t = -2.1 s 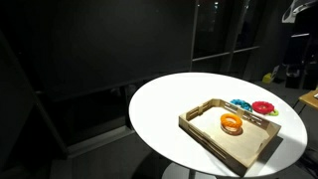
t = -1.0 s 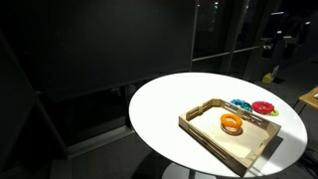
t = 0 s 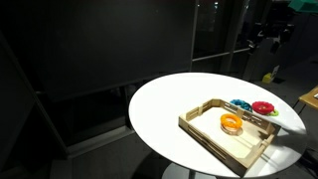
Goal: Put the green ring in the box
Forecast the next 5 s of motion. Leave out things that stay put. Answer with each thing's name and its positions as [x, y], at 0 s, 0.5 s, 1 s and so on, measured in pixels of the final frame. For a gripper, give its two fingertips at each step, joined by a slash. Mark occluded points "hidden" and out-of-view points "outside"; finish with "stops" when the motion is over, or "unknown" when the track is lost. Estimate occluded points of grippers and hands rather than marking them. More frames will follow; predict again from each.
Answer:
gripper: [272, 54]/[252, 54] [271, 55]/[252, 55] [275, 62]/[255, 64] [273, 78]/[253, 81] [268, 89]/[250, 92] [263, 92]/[245, 95] [262, 95]/[243, 97] [260, 98]/[240, 100] [257, 102]/[238, 103] [255, 104]/[239, 105] [250, 104]/[243, 105]

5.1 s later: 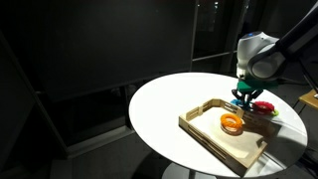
dark green ring: [246, 106] [246, 104] [243, 99] [239, 94] [237, 96] [238, 103] [239, 109] [239, 112] [238, 114] [237, 117] [236, 119]
gripper: [248, 105]/[244, 105] [246, 103]/[243, 104] [240, 98]/[238, 98] [234, 90]/[231, 90] [231, 94]/[228, 93] [233, 102]/[230, 102] [235, 108]/[232, 108] [235, 110]/[232, 110] [234, 112]/[230, 112] [233, 115]/[229, 116] [239, 113]/[225, 114]

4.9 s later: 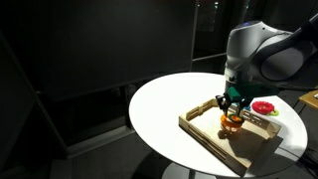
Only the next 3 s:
gripper: [237, 114]/[226, 115] [244, 106]/[224, 107] [250, 95]/[230, 98] [264, 87]/[245, 91] [283, 76]/[265, 81] [296, 62]/[277, 65] [300, 53]/[281, 55]

